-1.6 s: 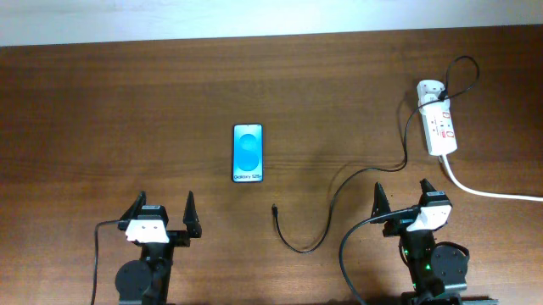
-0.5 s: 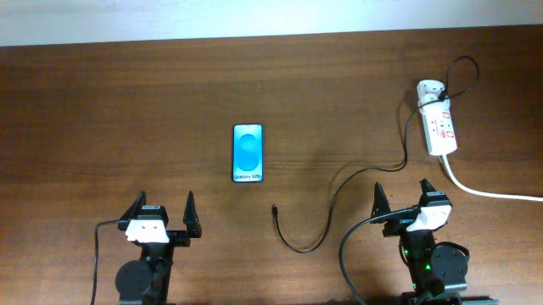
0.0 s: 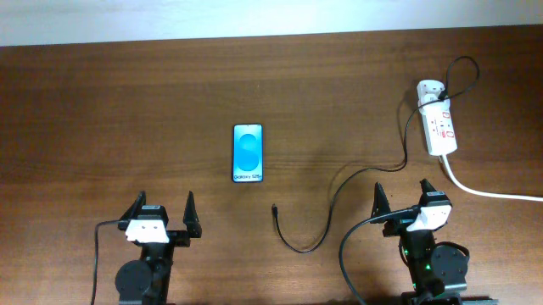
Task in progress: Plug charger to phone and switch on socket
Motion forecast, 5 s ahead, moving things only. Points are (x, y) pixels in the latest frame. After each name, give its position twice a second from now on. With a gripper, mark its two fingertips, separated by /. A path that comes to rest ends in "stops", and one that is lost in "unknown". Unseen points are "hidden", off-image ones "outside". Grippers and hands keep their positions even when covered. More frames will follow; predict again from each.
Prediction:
robot's left gripper: (145, 195)/(190, 194) (151, 179)/(202, 193) (171, 100)/(217, 126) (208, 121)/(252, 123) (219, 117)/(262, 113) (224, 127)/(264, 125) (226, 141)/(264, 140) (228, 140)/(266, 139) (229, 148)/(265, 147) stops

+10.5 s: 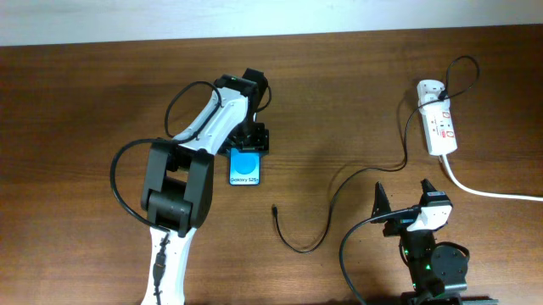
blue-screen smartphone: (244, 156) (272, 149) (277, 115) (262, 109) stops
robot's left gripper: (233, 157)/(261, 156) (274, 156)/(296, 144) (274, 122)/(276, 93) (262, 120)/(262, 88) stops
robot's right gripper: (379, 184)/(423, 181) (379, 184)/(423, 181) (379, 184)/(423, 181) (379, 184)/(423, 181) (379, 184)/(423, 181) (379, 184)/(423, 181) (379, 184)/(423, 181) (379, 184)/(423, 181) (371, 186)/(411, 180) (366, 173)/(406, 151) (239, 122)/(286, 111)

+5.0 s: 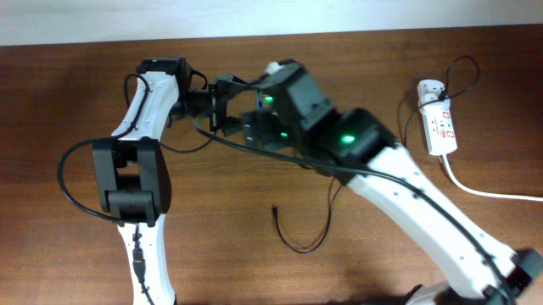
blue-screen smartphone: (260, 108) hidden hidden hidden hidden hidden (278, 115) (262, 115) (258, 111) (252, 109) (200, 89)
robot's left gripper: (260, 120)/(260, 88) (260, 121)/(260, 88) (260, 121)/(260, 88) (260, 121)/(260, 88) (259, 121)/(259, 87) (260, 123)/(258, 80) (259, 120)/(258, 88) (259, 115)/(258, 95) (257, 106)/(257, 105) (254, 113)/(254, 112) (195, 88)/(196, 88)
robot's right gripper: (247, 125)/(294, 112) (249, 115)/(273, 112) (252, 114)/(266, 113) (255, 114)/(263, 113) (260, 112)/(261, 112) (298, 97)/(299, 98) (275, 106)/(275, 107) (265, 115)/(265, 116) (258, 100)/(261, 114) (326, 127)/(372, 134) (283, 206)/(299, 204)

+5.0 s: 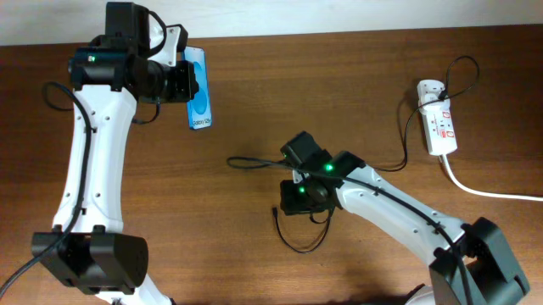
blue-screen smartphone: (197, 88) (197, 89) (197, 90) (211, 77) (229, 61) (241, 56) (246, 59) (251, 64) (249, 63) (241, 60) (243, 61)
black charger cable: (373, 168) (373, 168) (373, 168) (368, 153) (361, 134) (359, 126) stops
robot's left gripper: (194, 88)/(196, 88) (195, 90)/(196, 90) (195, 90)/(196, 90) (207, 78)/(208, 78) (231, 53)/(231, 53) (239, 56)/(239, 56) (243, 62)/(243, 62) (246, 63)/(246, 63) (246, 63)/(247, 63) (236, 59)/(236, 59) (238, 60)/(238, 60)
robot's right gripper: (283, 207)/(296, 206) (273, 220)/(283, 221) (273, 220)/(281, 221) (270, 211)/(271, 211) (270, 146)/(270, 145) (252, 137)/(252, 136) (259, 136)/(259, 136) stops

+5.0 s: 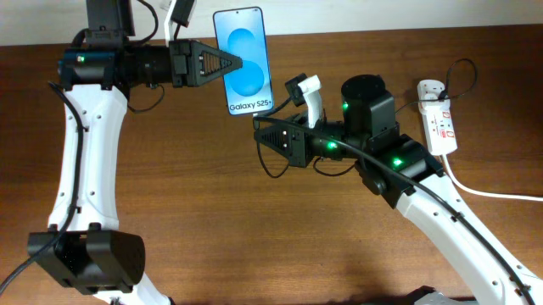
blue-screen smartphone: (243, 61) (245, 62) (247, 63) (247, 62) (245, 68) (239, 83) (247, 127) (267, 139) (267, 141) (263, 144) (263, 144)
black charger cable: (361, 123) (361, 123) (361, 123) (361, 122) (359, 124) (356, 128) (357, 142) (366, 148) (368, 150) stops
robot's left gripper: (238, 60)/(238, 60) (239, 60)/(239, 60) (242, 62)/(243, 62) (243, 62)/(243, 62) (245, 62)/(245, 62) (237, 79)/(238, 79) (245, 132)/(246, 132) (270, 137)/(271, 136) (254, 144)/(265, 141) (201, 95)/(239, 91) (185, 78)/(228, 74)
robot's right gripper: (257, 135)/(257, 135) (257, 135)/(257, 135) (256, 135)/(257, 135) (258, 132)/(259, 132) (258, 131)/(258, 131) (261, 148)/(285, 138) (289, 165)/(327, 161) (290, 165)/(328, 161) (300, 171)/(340, 168) (376, 138)/(419, 148) (473, 101)/(511, 123)

